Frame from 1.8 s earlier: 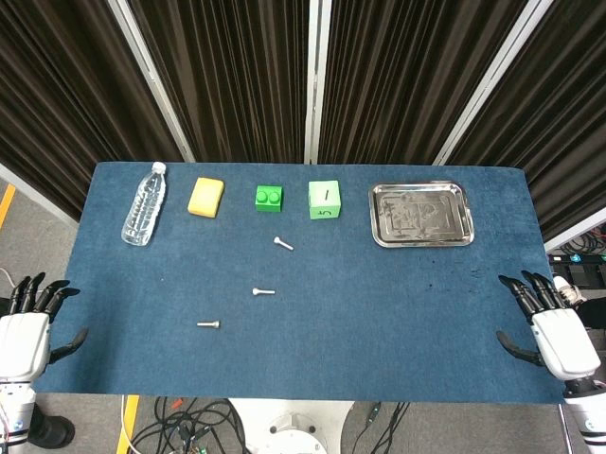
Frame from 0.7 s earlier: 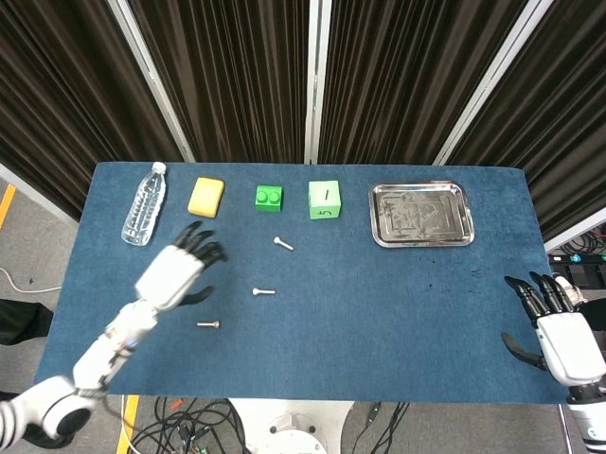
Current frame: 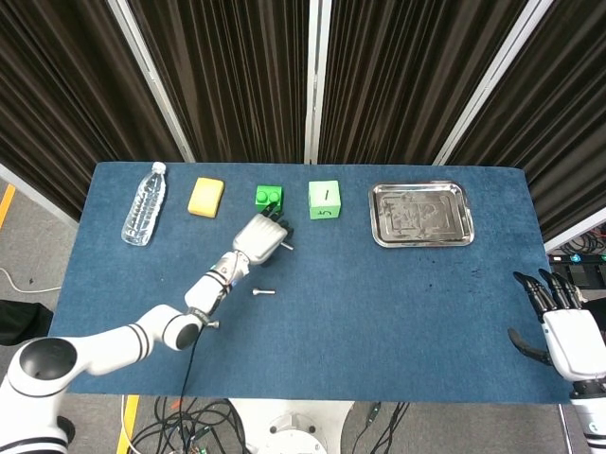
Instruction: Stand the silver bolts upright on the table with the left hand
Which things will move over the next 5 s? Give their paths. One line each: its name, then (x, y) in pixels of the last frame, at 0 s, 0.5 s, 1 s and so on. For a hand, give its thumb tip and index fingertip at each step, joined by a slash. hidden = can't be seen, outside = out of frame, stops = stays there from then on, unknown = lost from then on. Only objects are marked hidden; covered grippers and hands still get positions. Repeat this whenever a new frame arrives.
silver bolt: (283, 243) (283, 243) (283, 243) (283, 243) (287, 248) (291, 254) (291, 253) (284, 248) (276, 248) stops
left robot hand: (274, 259)/(292, 233) (282, 252)/(297, 233) (285, 250)/(297, 235) (286, 250)/(297, 237) (289, 253)/(297, 244) (292, 258)/(298, 251) (292, 257)/(297, 249) (284, 253)/(289, 245) (276, 253)/(279, 246) (257, 257)/(262, 245) (244, 275)/(251, 259)

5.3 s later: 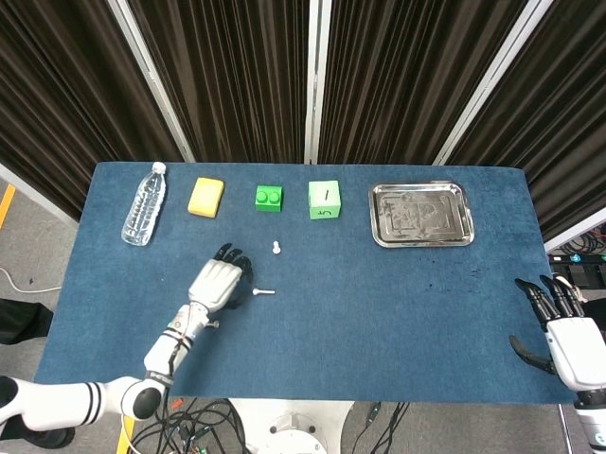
silver bolt: (263, 291) (263, 291) (263, 292) (263, 295) (265, 292) (263, 285) (256, 276) (250, 273) stops
left robot hand: (243, 297)/(252, 281) (264, 296)/(271, 285) (267, 297)/(271, 288) (270, 301)/(275, 292) (271, 296)/(276, 288) (266, 289)/(270, 281) (259, 281)/(261, 272) (253, 278)/(254, 270) (249, 277)/(250, 268) (239, 276)/(241, 264) (201, 287)/(204, 273)

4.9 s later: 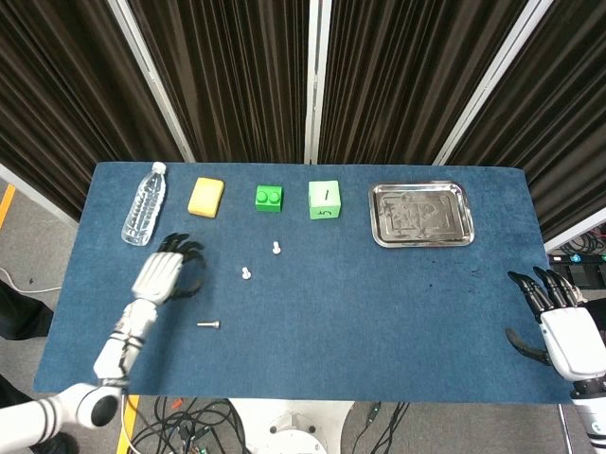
silver bolt: (209, 324) (209, 324) (209, 324) (209, 324) (214, 324) (213, 320) (199, 305) stops
left robot hand: (202, 280)/(205, 267) (196, 316)/(199, 300) (198, 329)/(200, 316) (200, 327)/(202, 320) (204, 328)/(205, 320) (203, 323)/(204, 315) (196, 308)/(197, 300) (198, 305)/(201, 298) (202, 308)/(205, 301) (184, 297)/(188, 280) (162, 281)/(162, 255)

